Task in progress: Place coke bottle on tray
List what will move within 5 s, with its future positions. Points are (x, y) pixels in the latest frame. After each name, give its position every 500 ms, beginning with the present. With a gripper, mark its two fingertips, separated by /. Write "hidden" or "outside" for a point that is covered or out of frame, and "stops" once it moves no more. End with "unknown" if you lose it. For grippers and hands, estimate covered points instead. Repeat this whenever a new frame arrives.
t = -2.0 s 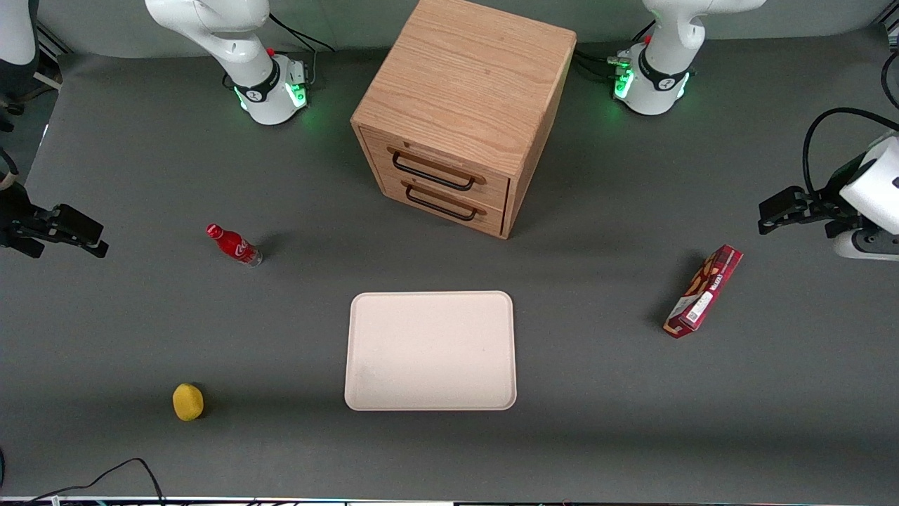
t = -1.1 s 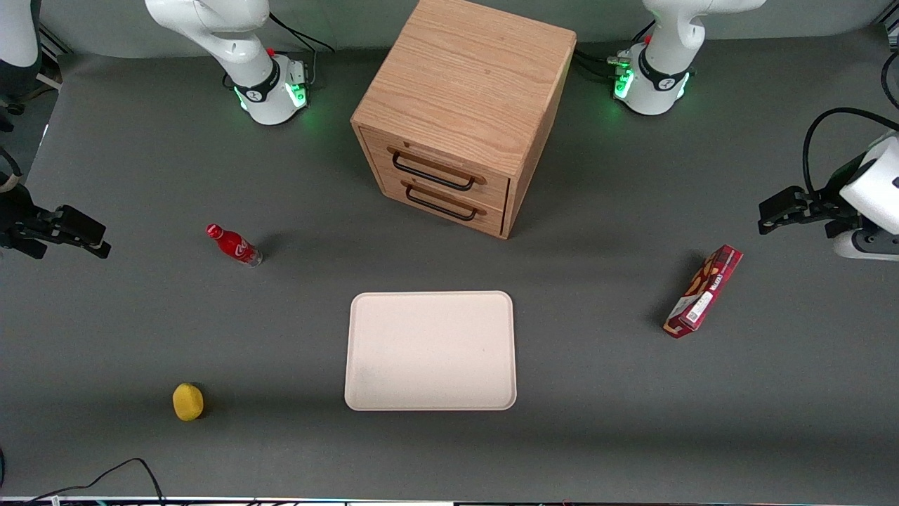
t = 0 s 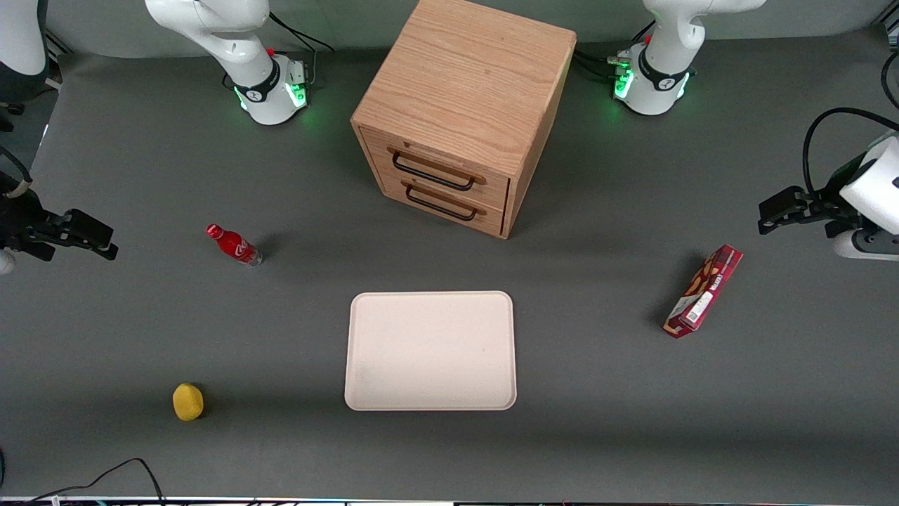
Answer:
red coke bottle: (235, 246) (235, 246) (235, 246) (235, 246) (235, 246) (235, 246) (235, 246) (235, 246) (244, 252) (270, 278) (301, 307)
gripper: (55, 255)/(113, 255) (80, 258)/(136, 256) (86, 262)/(140, 260) (126, 263)/(174, 260) (187, 239)/(229, 235) (185, 243)/(218, 239) (198, 240)/(226, 238) (209, 238)/(225, 236) (213, 239)/(225, 238) (227, 257)/(241, 255) (277, 301)/(292, 300)

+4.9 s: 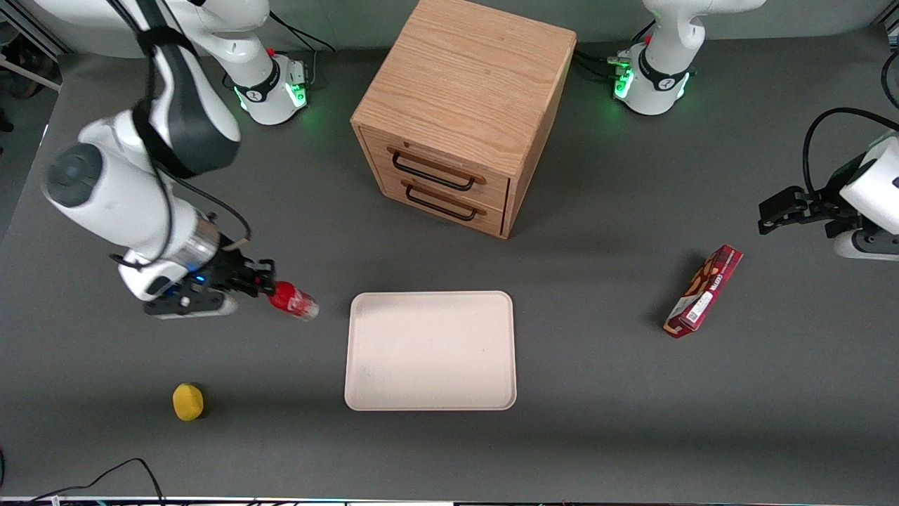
red coke bottle: (291, 299) (340, 335) (356, 359) (358, 367) stops
gripper: (261, 294)/(276, 293) (313, 334)/(327, 334) (334, 354)/(348, 355) (334, 362)/(348, 362) (319, 362)/(358, 364) (282, 351)/(331, 354) (187, 302)/(244, 303) (133, 248)/(191, 248) (79, 249)/(130, 249) (49, 241)/(103, 239) (32, 234)/(88, 235)

